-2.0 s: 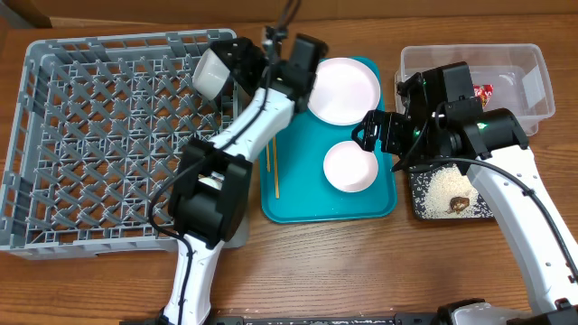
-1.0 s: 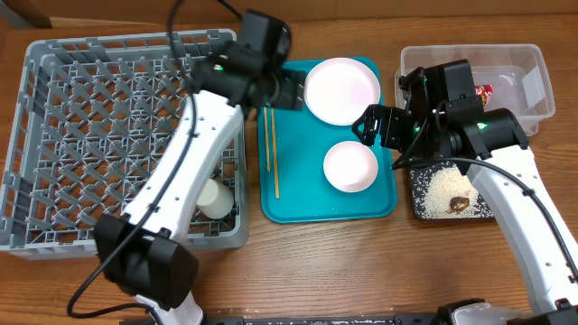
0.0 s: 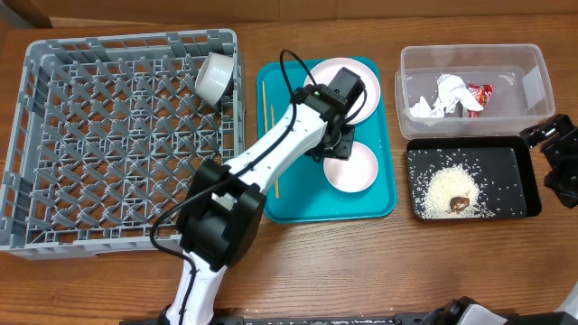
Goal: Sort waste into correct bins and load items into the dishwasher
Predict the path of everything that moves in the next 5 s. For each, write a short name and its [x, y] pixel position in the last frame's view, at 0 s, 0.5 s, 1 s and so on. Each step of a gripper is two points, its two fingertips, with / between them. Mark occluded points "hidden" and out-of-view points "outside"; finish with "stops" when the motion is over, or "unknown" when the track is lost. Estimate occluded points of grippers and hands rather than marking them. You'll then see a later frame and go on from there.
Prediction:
pink bowl: [350, 167] [344, 164] [274, 107] [153, 80] [180, 107] [184, 116] [189, 125] [204, 130] [214, 144] [216, 147] [217, 150]
robot's left gripper: [323, 150]/[342, 152] [329, 160]/[329, 160] [227, 106]/[228, 106] [139, 86]/[140, 86] [165, 104]/[165, 104] [172, 124]/[172, 124] [174, 129]/[174, 129] [185, 133]/[195, 136] [206, 137]/[229, 147] [240, 91]/[287, 103] [293, 79]/[342, 79]

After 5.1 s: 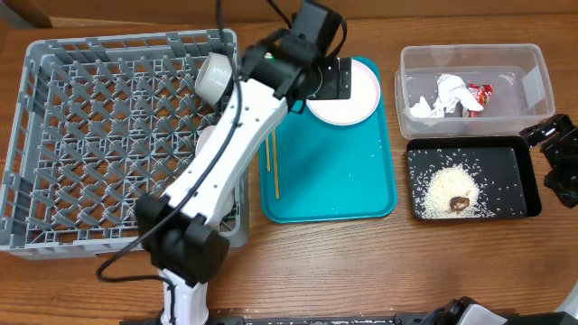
pink plate: [341, 91] [341, 91] [342, 93] [342, 97] [330, 101] [242, 61] [171, 53] [156, 60] [163, 66] stops
robot's left gripper: [296, 83]/[341, 80] [300, 94]/[328, 86] [303, 106]/[319, 101] [306, 108]/[306, 107] [295, 89]/[295, 89] [209, 47]/[209, 47] [113, 38]/[113, 38] [136, 45]/[141, 48] [138, 49]/[174, 68] [186, 36]/[242, 46] [300, 114]/[343, 121]

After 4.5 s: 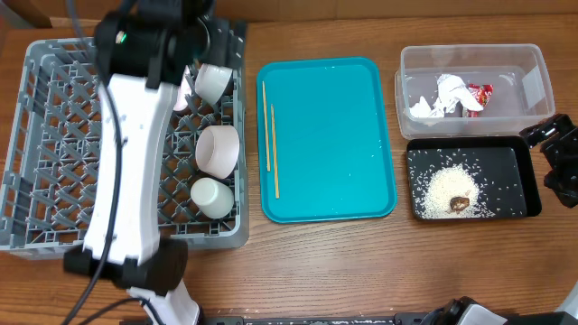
wooden chopstick: [275, 152] [275, 152] [275, 152] [275, 152] [277, 152] [285, 152] [290, 153] [233, 132] [164, 151] [179, 164] [177, 167]
robot's left gripper: [186, 36]/[242, 46] [300, 114]/[343, 121] [281, 126]/[320, 125] [273, 130]/[309, 125] [275, 131]/[311, 126] [282, 138]/[303, 135] [296, 147]/[296, 147] [250, 105]/[250, 105] [165, 125]/[165, 125] [158, 134]/[182, 137] [190, 106]/[218, 105]

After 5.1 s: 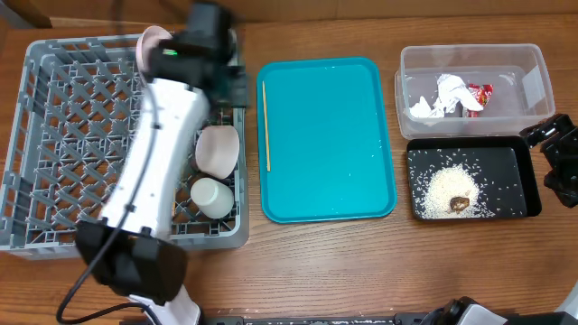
wooden chopstick: [266, 126] [266, 126] [266, 126] [266, 126] [266, 126] [266, 126] [266, 126] [266, 126] [267, 126] [273, 126] [282, 125]
robot's left gripper: [220, 93]/[249, 93] [269, 121]/[304, 120] [266, 119]/[297, 119] [266, 127]/[295, 125] [276, 129]/[286, 128] [267, 127]/[291, 125] [265, 124]/[289, 122] [264, 126]/[288, 123] [266, 124]/[290, 121] [268, 122]/[294, 119] [287, 121]/[287, 121]

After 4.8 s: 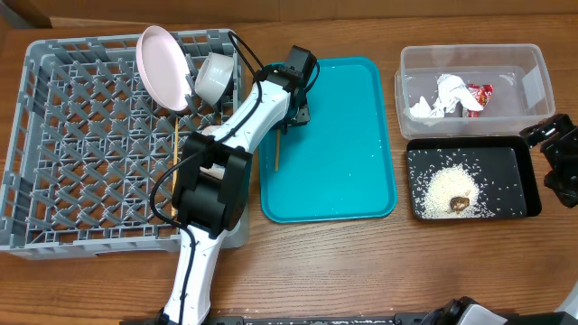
wooden chopstick: [279, 125] [286, 125] [227, 109] [172, 143] [172, 165] [175, 181] stops
robot's left gripper: [278, 122]/[293, 119] [288, 118]/[288, 118] [214, 82]/[214, 82] [175, 134]/[176, 134] [177, 159]/[177, 159] [160, 156]/[183, 155] [183, 147]/[208, 147] [176, 82]/[236, 89] [181, 83]/[239, 91] stops
robot's right gripper: [522, 133]/[548, 174] [522, 133]/[548, 174] [522, 133]/[548, 174] [522, 133]/[548, 174] [523, 133]/[548, 174] [523, 133]/[548, 174] [522, 133]/[548, 174] [522, 133]/[548, 174] [521, 133]/[547, 174] [435, 132]/[491, 142] [448, 127]/[502, 130]

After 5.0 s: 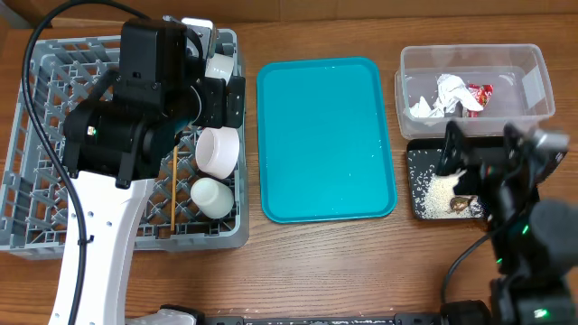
robot's left gripper: [181, 83]/[239, 91] [181, 83]/[239, 91] [181, 83]/[239, 91] [181, 83]/[239, 91] [181, 83]/[238, 91] [131, 76]/[196, 79] [151, 146]/[207, 150] [165, 182]/[215, 186] [168, 189]/[217, 193] stops
robot's right gripper: [448, 127]/[502, 130] [424, 178]/[469, 176] [422, 182]/[467, 182] stops

